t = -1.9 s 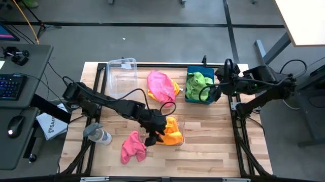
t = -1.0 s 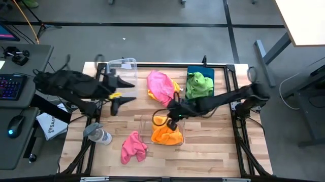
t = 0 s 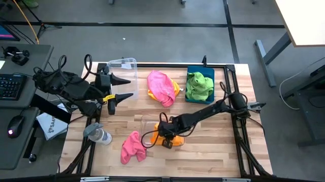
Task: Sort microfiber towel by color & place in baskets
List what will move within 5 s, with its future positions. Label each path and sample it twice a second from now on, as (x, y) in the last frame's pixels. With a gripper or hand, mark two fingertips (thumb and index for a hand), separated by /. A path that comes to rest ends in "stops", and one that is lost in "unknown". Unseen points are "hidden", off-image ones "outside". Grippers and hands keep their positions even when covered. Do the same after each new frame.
pink microfiber towel: (161, 87) (161, 87) (161, 87) (161, 88) (160, 88) (147, 75) (133, 68) (122, 82) (131, 81) (129, 84) (128, 86)
robot's left gripper: (130, 82)/(133, 93) (126, 77)/(129, 88) (118, 74)/(119, 85) (140, 79)/(141, 86) (127, 61)/(129, 67) (114, 57)/(117, 63) (105, 54)/(108, 59) stops
robot's right gripper: (165, 136)/(165, 136) (162, 130)/(162, 127) (162, 98)/(167, 90) (165, 96)/(167, 87) (166, 97)/(169, 90) (157, 80)/(157, 79) (131, 61)/(131, 61) (126, 74)/(127, 74) (131, 77)/(134, 67) (155, 83)/(157, 73) (163, 96)/(165, 87)

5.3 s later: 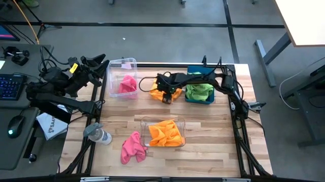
pink microfiber towel: (133, 148) (133, 148) (133, 148) (133, 148) (133, 148) (133, 148) (133, 148) (133, 148) (133, 149) (133, 150) (132, 121)
orange microfiber towel: (165, 89) (159, 85) (162, 135) (166, 132) stops
robot's left gripper: (106, 55)/(109, 60) (108, 56)/(111, 61) (110, 56)/(114, 62) (109, 56)/(114, 62) (112, 57)/(115, 62) (122, 61)/(125, 66) (128, 64)/(130, 69) (149, 93)/(151, 102) (131, 136)/(132, 145) (135, 137)/(136, 145) (135, 140)/(134, 144)
robot's right gripper: (166, 97)/(167, 92) (164, 87)/(164, 87) (166, 131)/(166, 131) (168, 134)/(168, 134) (167, 137)/(167, 137) (169, 135)/(168, 133) (173, 136)/(169, 126) (181, 116)/(179, 104) (199, 92)/(203, 81) (202, 88)/(207, 77) (202, 87)/(207, 76)

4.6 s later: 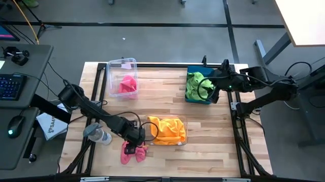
pink microfiber towel: (133, 150) (132, 113) (130, 77) (128, 61) (126, 77) (125, 84) stops
robot's left gripper: (136, 137)/(135, 145) (132, 143)/(132, 144) (139, 112)/(139, 112) (121, 62)/(121, 62) (117, 77)/(117, 77) (125, 87)/(125, 87) (124, 78)/(128, 82) (142, 84)/(142, 86) (136, 94)/(136, 94) (130, 93)/(130, 93) (128, 94)/(128, 94)
robot's right gripper: (202, 87)/(207, 76) (202, 86)/(208, 76) (202, 85)/(207, 74) (201, 84)/(207, 73) (201, 83)/(207, 73) (201, 83)/(207, 73) (201, 83)/(207, 73) (201, 82)/(208, 73) (206, 87)/(211, 80) (213, 109)/(213, 109) (200, 110)/(200, 110)

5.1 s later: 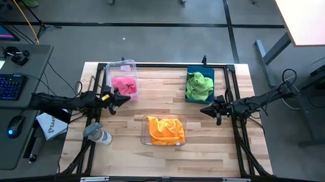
pink microfiber towel: (127, 89) (127, 92) (127, 93) (125, 90) (124, 86) (123, 83) stops
pink microfiber towel: (124, 85) (124, 88) (123, 90) (122, 86) (121, 82) (120, 79) stops
deep translucent plastic bin: (122, 81) (122, 84) (122, 86) (120, 82) (119, 78) (118, 75) stops
robot's left gripper: (130, 97)/(130, 97) (127, 106)/(127, 106) (128, 115)/(128, 115) (132, 101)/(132, 101) (132, 102)/(132, 102) (131, 103)/(131, 103) (131, 103)/(131, 103) (131, 103)/(131, 103) (131, 103)/(131, 103) (130, 102)/(130, 102) (128, 100)/(128, 100)
robot's right gripper: (200, 110)/(200, 110) (200, 108)/(200, 108) (199, 104)/(199, 104) (199, 104)/(199, 104) (199, 106)/(199, 106) (199, 106)/(199, 106) (200, 110)/(200, 110) (201, 109)/(201, 109) (200, 110)/(200, 110) (206, 104)/(206, 104) (206, 105)/(206, 105)

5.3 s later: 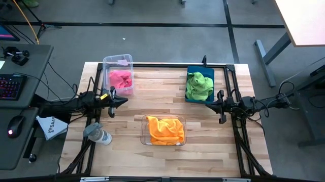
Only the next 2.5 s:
human hand: outside outside (2, 134)/(12, 133) (4, 127)/(13, 118) stops

